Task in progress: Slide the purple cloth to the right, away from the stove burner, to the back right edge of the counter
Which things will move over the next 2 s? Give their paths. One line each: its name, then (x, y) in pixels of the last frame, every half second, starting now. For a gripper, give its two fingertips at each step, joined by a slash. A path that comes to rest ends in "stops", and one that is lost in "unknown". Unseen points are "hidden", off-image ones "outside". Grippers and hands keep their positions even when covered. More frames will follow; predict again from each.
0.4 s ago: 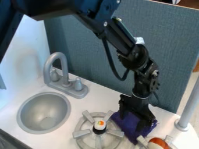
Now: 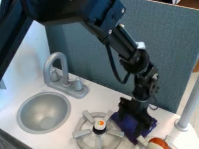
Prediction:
purple cloth: (133, 123) (133, 123) (133, 123) (140, 119) (151, 117)
black robot gripper: (121, 121)/(136, 135) (123, 112)/(138, 125) (121, 117)/(136, 129) (128, 114)/(143, 126) (139, 113)/(156, 124)

